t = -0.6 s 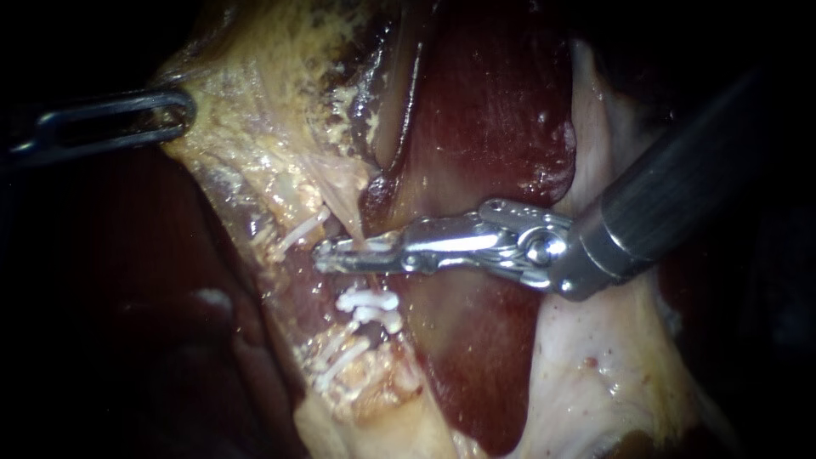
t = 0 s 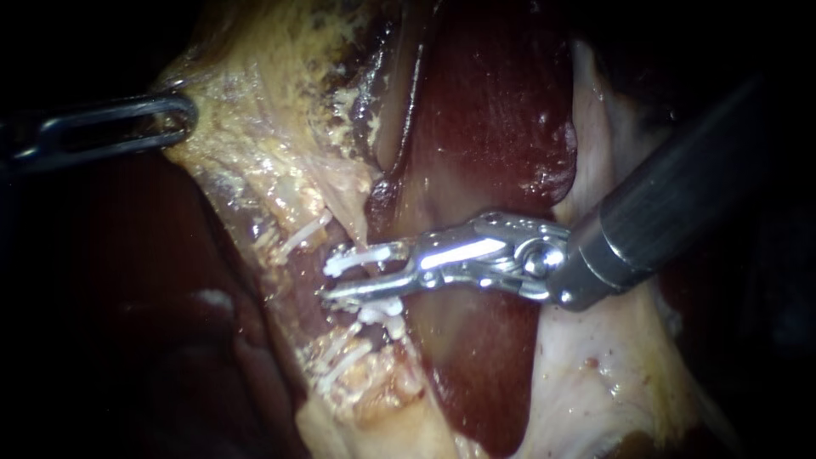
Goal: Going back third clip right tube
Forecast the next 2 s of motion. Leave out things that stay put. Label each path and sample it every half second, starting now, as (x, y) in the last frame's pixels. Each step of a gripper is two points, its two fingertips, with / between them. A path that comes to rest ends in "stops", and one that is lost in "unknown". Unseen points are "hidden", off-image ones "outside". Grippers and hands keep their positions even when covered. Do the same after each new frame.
yellowish gallbladder tissue: (292, 128) (294, 130) (296, 130) (306, 133) (312, 135)
left gripper: (195, 110)/(192, 121) (199, 115)/(196, 126) (199, 115)/(196, 126) (213, 124)/(211, 137) (222, 130)/(219, 143)
right gripper: (333, 251)/(323, 296) (356, 244)/(347, 305) (393, 237)/(390, 306) (441, 220)/(448, 300) (471, 209)/(483, 297)

